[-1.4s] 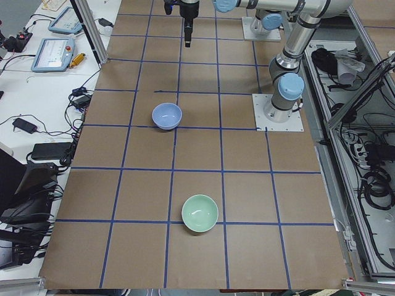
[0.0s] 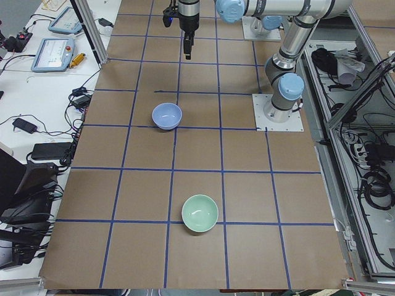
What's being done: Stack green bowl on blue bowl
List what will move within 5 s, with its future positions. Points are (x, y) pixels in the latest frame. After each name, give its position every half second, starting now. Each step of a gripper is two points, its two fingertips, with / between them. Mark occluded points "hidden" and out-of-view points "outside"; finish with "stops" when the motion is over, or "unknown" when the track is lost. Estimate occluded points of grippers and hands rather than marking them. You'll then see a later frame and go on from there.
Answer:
robot's left gripper: (188, 59)/(191, 46) (195, 91)/(201, 75) (207, 132)/(217, 116) (219, 169)/(234, 154) (221, 193)/(239, 183) (217, 206)/(237, 200) (210, 207)/(230, 203) (206, 209)/(226, 205) stops

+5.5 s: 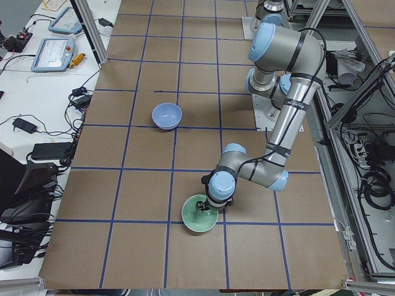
green bowl: (200, 213) (200, 213) (200, 213) (200, 213) (200, 213) (199, 213) (198, 212) (197, 211) (195, 209) (191, 204) (181, 187)
robot's left gripper: (203, 210)/(222, 207) (204, 210)/(221, 207) (204, 210)/(221, 207) (205, 210)/(221, 207) (206, 210)/(219, 207) (207, 210)/(218, 208) (211, 209)/(214, 209) (212, 209)/(213, 209) (212, 208)/(213, 208) (210, 205)/(211, 205) (202, 193)/(203, 193)

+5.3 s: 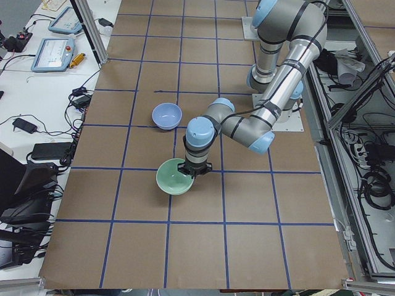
green bowl: (175, 176) (161, 148) (155, 127) (153, 111) (151, 94) (159, 100) (164, 106) (167, 110) (167, 112) stops
robot's left gripper: (193, 178)/(194, 178) (178, 149)/(179, 149) (169, 120)/(170, 120) (166, 96)/(167, 96) (167, 91)/(168, 91) (174, 96)/(175, 96) (178, 102)/(179, 101) (179, 105)/(180, 104) (179, 104)/(180, 104) (172, 105)/(184, 100) (174, 90)/(187, 82)

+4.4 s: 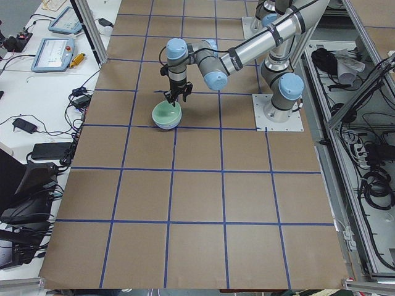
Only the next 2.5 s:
robot's left gripper: (175, 106)/(183, 102) (172, 95)/(186, 88) (178, 73)/(188, 63) (184, 60)/(189, 47) (187, 56)/(189, 43) (188, 53)/(189, 41)

